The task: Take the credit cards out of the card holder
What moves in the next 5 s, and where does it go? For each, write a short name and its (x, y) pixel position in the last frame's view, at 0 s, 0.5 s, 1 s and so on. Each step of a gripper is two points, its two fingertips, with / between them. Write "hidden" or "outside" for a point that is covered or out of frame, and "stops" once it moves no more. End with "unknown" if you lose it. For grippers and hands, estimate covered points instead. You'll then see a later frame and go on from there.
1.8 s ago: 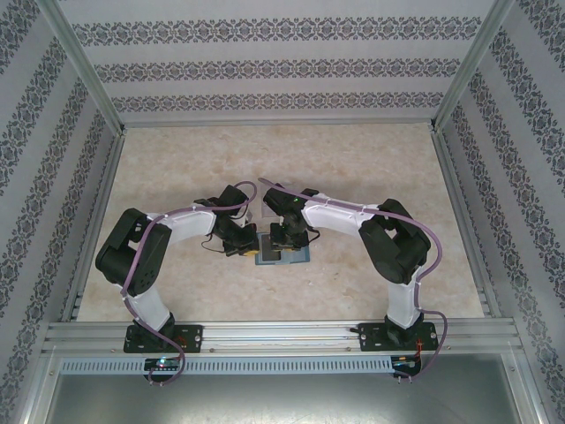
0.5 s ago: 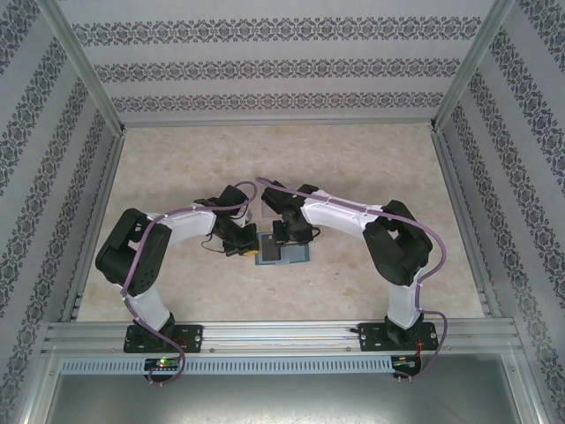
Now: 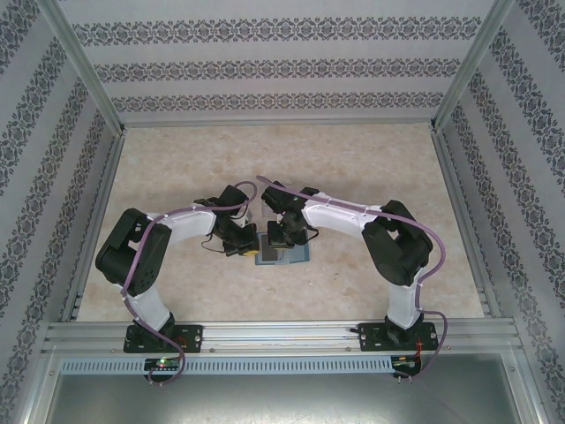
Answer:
robot's left gripper: (257, 252)/(257, 252) (257, 252)/(257, 252) (257, 251)/(257, 251) (258, 251)/(258, 251) (258, 250)/(258, 250) (258, 250)/(258, 250) (260, 248)/(260, 248) (261, 247)/(261, 247) (268, 241)/(268, 241) (269, 246)/(269, 246) (268, 247)/(268, 247)
robot's right gripper: (277, 247)/(279, 247) (287, 242)/(291, 242) (297, 244)/(298, 244) (298, 243)/(305, 243) (307, 245)/(316, 244) (287, 237)/(292, 237) (284, 245)/(287, 246) (285, 246)/(290, 247) (281, 240)/(287, 241) (276, 241)/(281, 242) (275, 243)/(282, 244)

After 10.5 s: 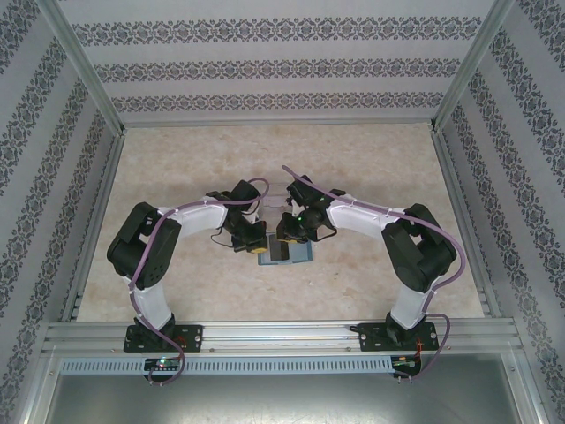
black credit card: (279, 247) (280, 247) (280, 247) (280, 247) (280, 247) (279, 246) (282, 246) (290, 246) (294, 245) (298, 237) (298, 225)
robot's left gripper: (265, 250)/(265, 250) (269, 245)/(269, 245) (268, 248)/(268, 248) (268, 248)/(268, 248) (268, 248)/(268, 248) (268, 248)/(268, 248) (268, 248)/(268, 248) (268, 248)/(268, 248) (265, 244)/(266, 244) (261, 239)/(262, 239) (253, 240)/(254, 240)
robot's right gripper: (280, 238)/(287, 240) (282, 239)/(289, 240) (284, 239)/(290, 241) (284, 242)/(289, 243) (284, 242)/(287, 243) (283, 241)/(284, 241) (288, 241)/(289, 241) (296, 240)/(297, 240) (298, 238)/(299, 238) (300, 230)/(300, 230) (302, 226)/(302, 226)

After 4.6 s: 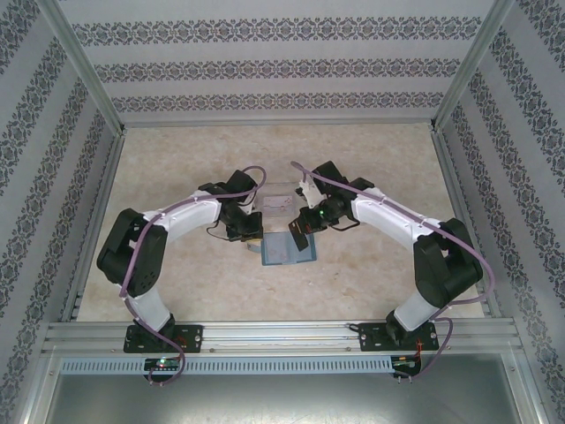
black credit card: (298, 235) (298, 223) (294, 209) (284, 192) (279, 187) stops
robot's left gripper: (259, 239)/(260, 239) (251, 241)/(252, 241) (249, 241)/(251, 241) (246, 242)/(248, 241) (242, 241)/(244, 241) (238, 242)/(240, 242) stops
robot's right gripper: (301, 228)/(301, 228) (301, 225)/(301, 224) (292, 205)/(292, 204) (282, 187)/(282, 186) (278, 183)/(278, 183) (278, 188)/(278, 187) (279, 190)/(279, 187) (278, 184)/(278, 179) (281, 197)/(281, 186) (280, 190)/(281, 179) (281, 185)/(281, 174)

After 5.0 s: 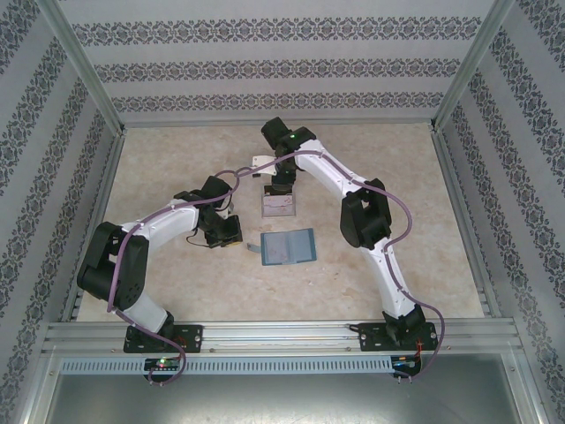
robot's left gripper: (238, 242)/(239, 242) (238, 243)/(240, 242) (244, 240)/(245, 239) (259, 237)/(259, 237) (264, 245)/(264, 245) stops
robot's right gripper: (281, 185)/(281, 173) (282, 183)/(282, 172) (280, 179)/(284, 172) (285, 201)/(288, 200) (278, 225)/(281, 225) (270, 238)/(270, 238) (268, 245)/(269, 245) (269, 248)/(270, 248) (272, 249)/(275, 249) (275, 248)/(282, 248) (276, 248)/(288, 247)

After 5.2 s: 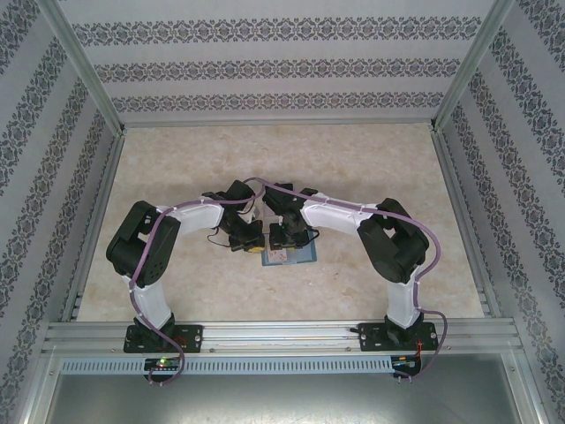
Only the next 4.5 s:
robot's right gripper: (277, 248)/(288, 248) (283, 246)/(295, 244) (292, 245)/(305, 242) (294, 245)/(304, 243) (290, 244)/(301, 244) (287, 243)/(299, 244) (295, 242)/(297, 243) (301, 243)/(302, 243) (302, 246)/(307, 246) (311, 240)/(318, 240)

